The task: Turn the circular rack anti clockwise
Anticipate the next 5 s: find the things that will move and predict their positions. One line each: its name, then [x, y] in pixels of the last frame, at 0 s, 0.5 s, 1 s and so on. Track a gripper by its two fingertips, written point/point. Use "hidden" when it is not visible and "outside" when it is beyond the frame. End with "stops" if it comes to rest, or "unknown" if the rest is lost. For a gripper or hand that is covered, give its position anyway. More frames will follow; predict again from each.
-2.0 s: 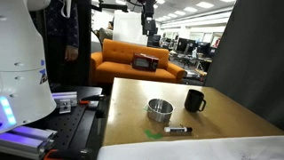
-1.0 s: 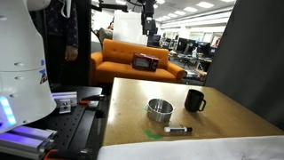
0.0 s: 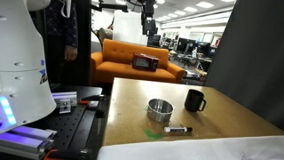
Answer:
gripper: [149, 31]/[145, 35] [149, 31]/[145, 35] [149, 31]/[145, 35] [157, 27]/[152, 33] [197, 3]/[175, 18] outside/[196, 6] outside/[194, 6] outside/[215, 8] outside/[256, 19] outside/[268, 52] outside/[265, 78]

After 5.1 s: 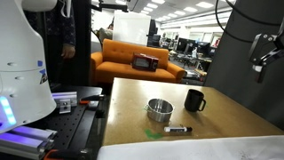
gripper: outside/[260, 83] outside/[256, 96] outside/[258, 98] outside/[266, 101] outside/[278, 118] outside/[278, 129] outside outside outside outside outside

